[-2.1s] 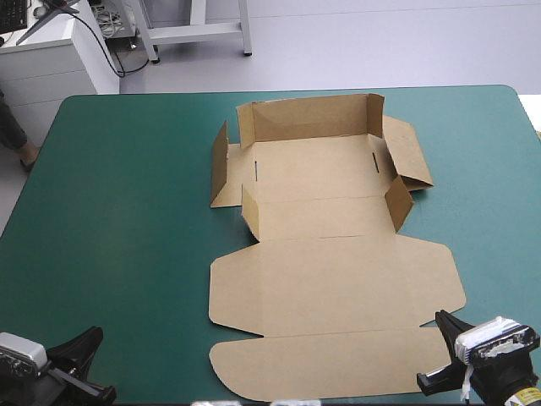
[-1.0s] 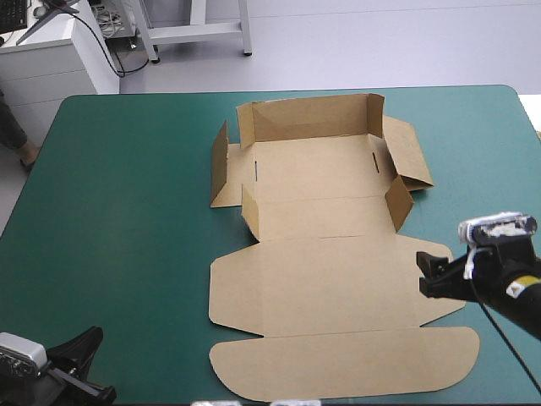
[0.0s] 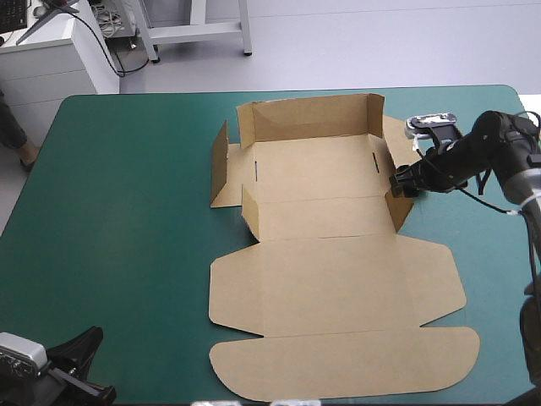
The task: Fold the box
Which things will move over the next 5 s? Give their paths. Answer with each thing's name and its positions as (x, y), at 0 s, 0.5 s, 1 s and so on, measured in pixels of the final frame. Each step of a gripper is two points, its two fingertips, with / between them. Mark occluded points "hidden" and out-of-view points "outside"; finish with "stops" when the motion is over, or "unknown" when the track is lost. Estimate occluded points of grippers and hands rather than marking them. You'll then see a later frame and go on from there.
brown cardboard box: (330, 255) (330, 255) (331, 255) (344, 251) (346, 245) (309, 260) (279, 282) (270, 289) stops
right gripper: (394, 191)/(414, 187) (393, 199)/(411, 195) (393, 207)/(408, 203) (403, 200)/(408, 198) (394, 180)/(398, 177) (345, 179)/(348, 175) (300, 198)/(301, 194) (278, 208)/(278, 200) (275, 202)/(275, 186) (278, 183)/(283, 163) (300, 162)/(314, 137)

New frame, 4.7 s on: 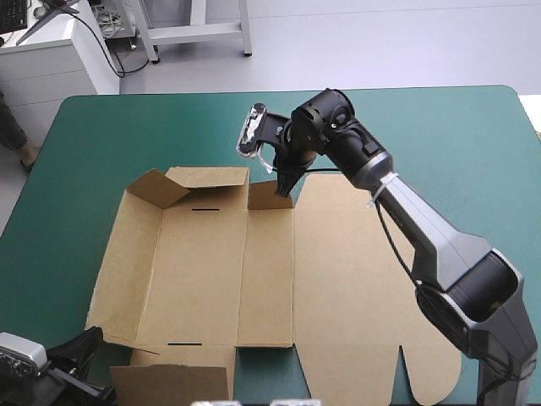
brown cardboard box: (270, 287) (270, 287) (270, 287) (270, 287) (270, 287) (270, 287) (270, 287) (270, 287) (271, 284) (275, 270) (280, 257)
left gripper: (95, 328)/(101, 331) (94, 328)/(101, 331) (87, 325)/(109, 332) (80, 322)/(116, 333) (77, 321)/(118, 333) (75, 297)/(118, 303) (92, 287)/(124, 294) (112, 279)/(130, 290) (130, 262)/(138, 274) (145, 218)/(150, 227) (159, 174)/(162, 179)
right gripper: (282, 173)/(290, 152) (313, 159)/(330, 133) (376, 237)/(408, 212) (435, 310)/(477, 287) (434, 329)/(440, 326) (433, 329)/(439, 326) (431, 331)/(436, 328) (428, 334)/(433, 330) stops

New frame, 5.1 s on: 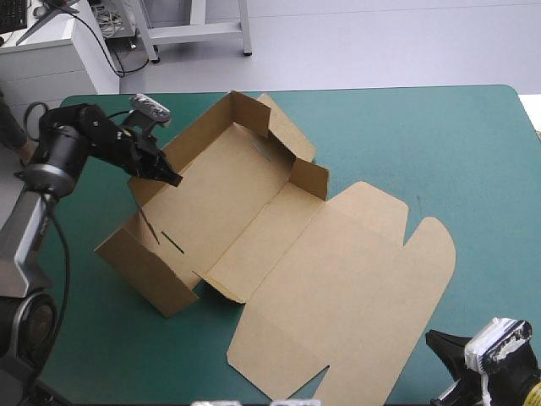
brown cardboard box: (281, 255) (303, 259) (317, 264) (299, 286) (292, 298) (292, 299) (292, 299) (290, 299) stops
left gripper: (161, 167)/(164, 171) (204, 160)/(206, 165) (228, 162)/(229, 168) (218, 192)/(219, 198) (216, 210)/(217, 216) (217, 214)/(218, 220) (216, 215)/(217, 221) stops
right gripper: (426, 336)/(431, 332) (426, 336)/(431, 332) (426, 336)/(431, 332) (427, 335)/(432, 331) (431, 330)/(437, 326) (434, 326)/(442, 321) (430, 325)/(454, 312) (432, 302)/(471, 288) (427, 230)/(475, 221) (401, 160)/(444, 155) (379, 159)/(407, 152)

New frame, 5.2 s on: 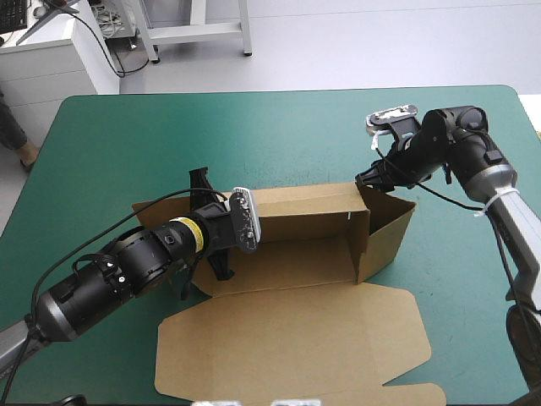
brown cardboard box: (287, 299) (284, 299) (284, 299) (283, 299) (281, 299) (281, 299) (284, 299) (287, 296) (284, 287) (271, 275) (253, 263)
left gripper: (213, 217)/(214, 222) (216, 212)/(217, 218) (216, 212)/(217, 218) (217, 213)/(218, 219) (216, 213)/(217, 219) (216, 214)/(216, 220) (213, 223)/(214, 229) (206, 232)/(208, 237) (201, 222)/(207, 249) (186, 196)/(202, 238) (163, 167)/(191, 205)
right gripper: (374, 175)/(396, 167) (369, 198)/(385, 185) (360, 236)/(369, 226) (347, 243)/(354, 236) (340, 232)/(356, 224) (344, 227)/(358, 222) (344, 218)/(352, 216) (334, 207)/(341, 205) (322, 191)/(329, 189) (326, 176)/(332, 175) (339, 168)/(345, 168)

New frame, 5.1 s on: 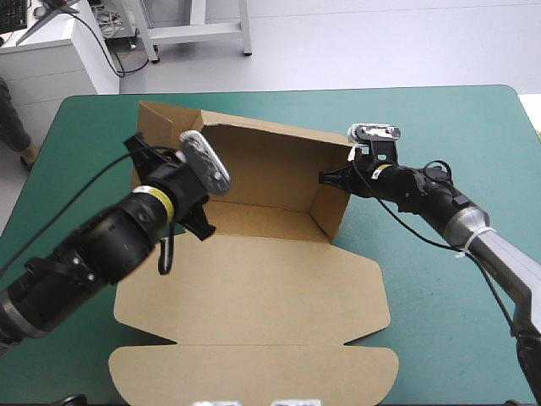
brown cardboard box: (251, 262) (309, 281) (308, 267) (302, 266) (297, 265) (295, 265) (295, 265) (295, 266) (313, 254) (331, 222) (335, 208)
left gripper: (161, 164)/(189, 202) (75, 170)/(95, 175) (87, 276)/(94, 277) (81, 299)/(87, 300) (75, 321)/(81, 322) (74, 330)/(80, 331) (76, 330)/(83, 331) (78, 331)/(85, 332) (78, 331)/(85, 332) (68, 324)/(94, 325) (71, 309)/(112, 311)
right gripper: (341, 167)/(347, 167) (360, 171)/(366, 169) (359, 160)/(365, 158) (357, 155)/(365, 153) (356, 151)/(365, 148) (358, 149)/(375, 145) (358, 174)/(379, 170) (360, 191)/(372, 189) (371, 169)/(378, 168) (394, 133)/(401, 131) (405, 121)/(413, 119)

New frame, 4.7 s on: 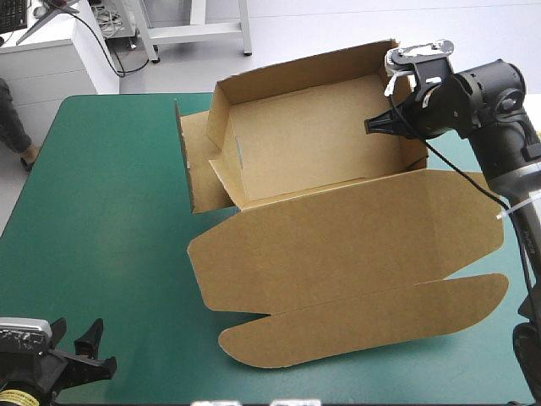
brown cardboard box: (334, 207) (336, 208) (336, 208) (336, 208) (337, 208) (340, 210) (343, 215) (338, 220) (329, 221) (309, 226) (292, 233)
left gripper: (63, 320)/(100, 321) (76, 303)/(119, 305) (103, 254)/(135, 257) (131, 203)/(152, 209) (161, 168)/(173, 176) (194, 161)/(203, 170) (216, 152)/(222, 159) (221, 148)/(225, 150) (222, 155)/(225, 153) (208, 160)/(216, 159) (194, 162)/(202, 162)
right gripper: (405, 120)/(413, 118) (405, 121)/(413, 119) (405, 121)/(413, 119) (405, 121)/(413, 119) (405, 121)/(413, 119) (405, 122)/(413, 120) (400, 125)/(407, 123) (390, 129)/(397, 127) (380, 129)/(388, 128) (361, 136)/(368, 134) (349, 145)/(356, 143)

